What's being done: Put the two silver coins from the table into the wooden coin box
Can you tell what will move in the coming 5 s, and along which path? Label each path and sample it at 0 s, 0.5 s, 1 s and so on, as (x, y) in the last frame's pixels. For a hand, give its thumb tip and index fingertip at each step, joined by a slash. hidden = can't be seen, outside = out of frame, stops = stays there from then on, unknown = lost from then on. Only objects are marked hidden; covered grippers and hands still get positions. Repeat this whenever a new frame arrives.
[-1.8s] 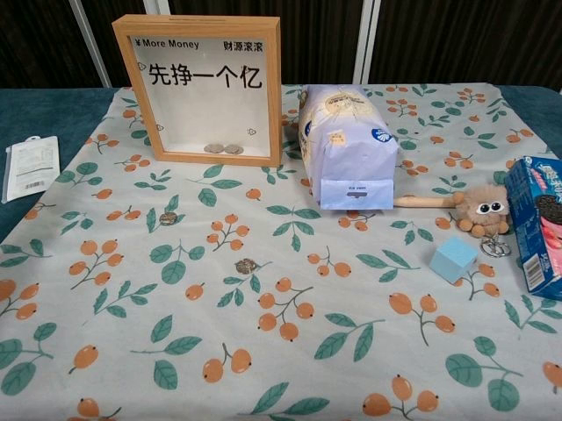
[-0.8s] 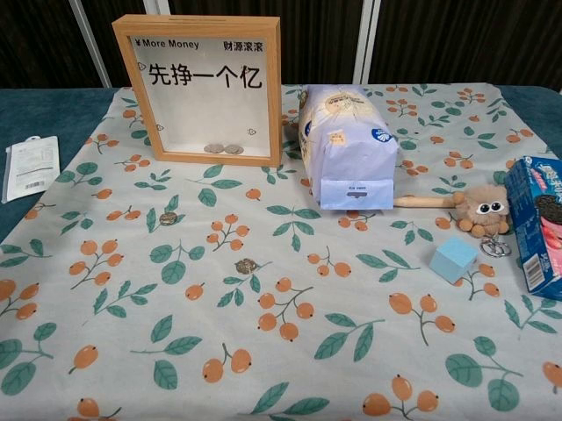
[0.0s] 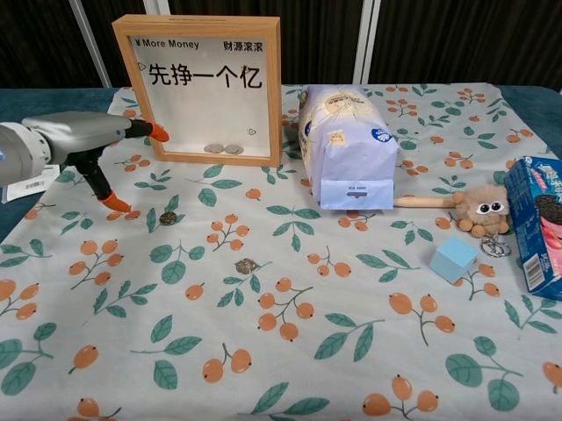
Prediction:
silver coin: (169, 218) (169, 218) (169, 218) (169, 218) (169, 218) (168, 219) (167, 219) (169, 219) (169, 218) (161, 214) (157, 208)
five-fingered robot hand: (130, 210)/(168, 139) (153, 216)/(193, 147) (169, 222)/(210, 153) (168, 225)/(208, 157) (168, 225)/(208, 158) (169, 226)/(200, 179) (171, 226)/(183, 202) (173, 226)/(176, 210) (173, 225)/(171, 215) (167, 220)/(163, 212) (163, 213)/(158, 207)

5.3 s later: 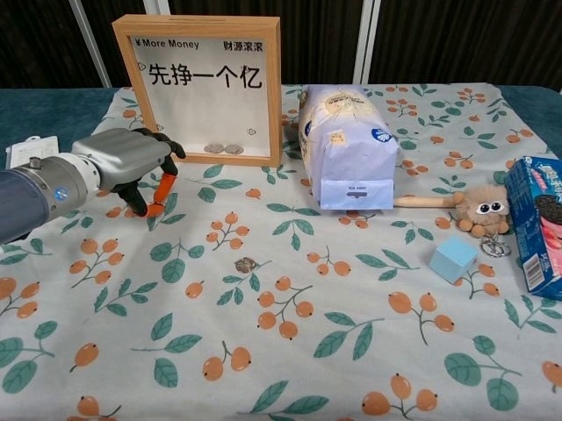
silver coin: (156, 203) (137, 129) (101, 38) hidden hidden hidden (197, 9) (201, 5) stops
five-fingered robot hand: (163, 208)/(157, 202) (145, 136)/(136, 127) (111, 49)/(96, 34) outside outside (189, 8)/(189, 2) (198, 19)/(195, 6) (204, 16)/(200, 2) (205, 15)/(202, 2) stops

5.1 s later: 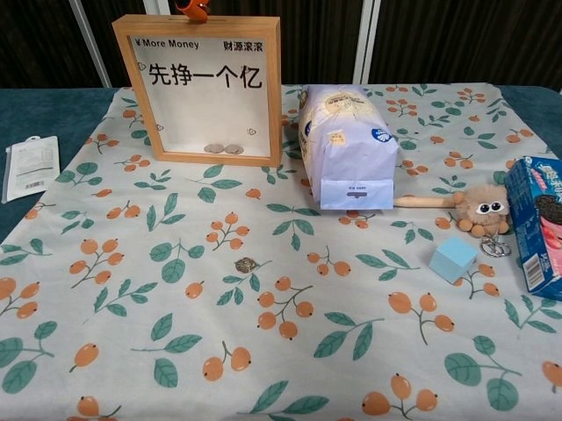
silver coin: (204, 9) (204, 9) (205, 13) (207, 15) (218, 90) (225, 143) (225, 148) (225, 148) (225, 148) hidden hidden
five-fingered robot hand: (206, 19)/(203, 4) (206, 20)/(204, 5) (205, 21)/(215, 3) (206, 21)/(224, 1) (208, 17)/(227, 0) (165, 21)/(194, 0) (91, 32)/(134, 0) (189, 234)/(235, 180) (261, 256)/(309, 205) (261, 241)/(312, 187) (256, 252)/(310, 200)

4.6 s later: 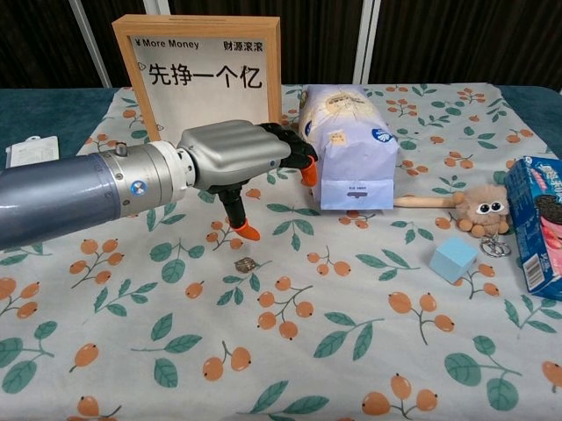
five-fingered robot hand: (259, 239)/(311, 185) (256, 254)/(310, 202) (253, 264)/(307, 213) (249, 265)/(302, 215) (245, 269)/(298, 220) (245, 271)/(296, 225) (243, 269)/(296, 222) (242, 269)/(296, 223) (243, 273)/(285, 238) (242, 272)/(253, 252) (242, 270)/(244, 258)

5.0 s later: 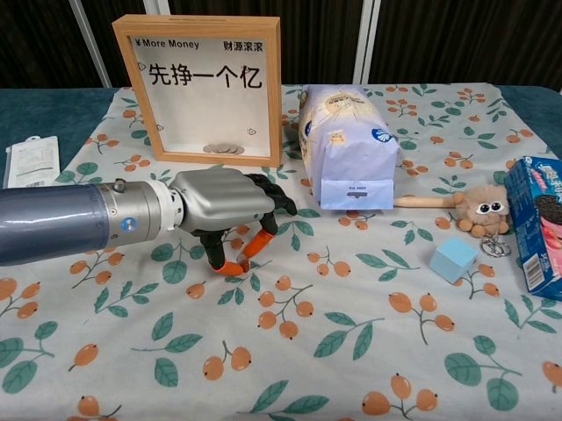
silver coin: (243, 264) (242, 263) (241, 253) (236, 202) hidden hidden (185, 1) (191, 4) (198, 6) (203, 8) (205, 9)
five-fingered robot hand: (242, 270)/(243, 258) (245, 268)/(244, 261) (244, 258)/(242, 251) (243, 209)/(238, 200) (221, 72)/(217, 68) outside (187, 10)/(185, 0) (193, 14)/(190, 1) (199, 16)/(197, 2) (204, 18)/(203, 3) (207, 19)/(206, 5)

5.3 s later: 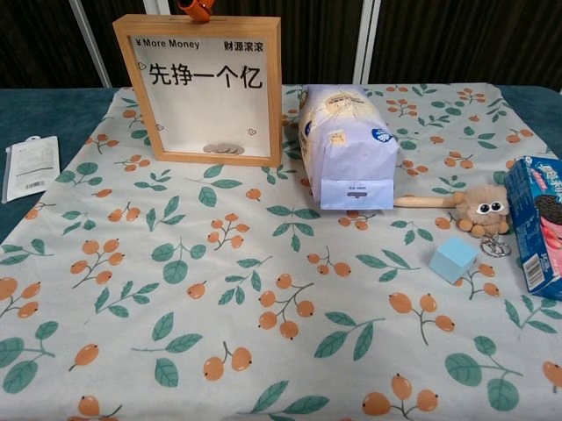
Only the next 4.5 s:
silver coin: (206, 10) (209, 8) (210, 8) (210, 9) (210, 12) (211, 68) (209, 147) stops
five-fingered robot hand: (208, 19)/(207, 5) (211, 17)/(209, 4) (212, 17)/(210, 3) (211, 20)/(210, 5) (210, 20)/(215, 8) (208, 19)/(223, 10) (207, 18)/(222, 8) outside outside outside

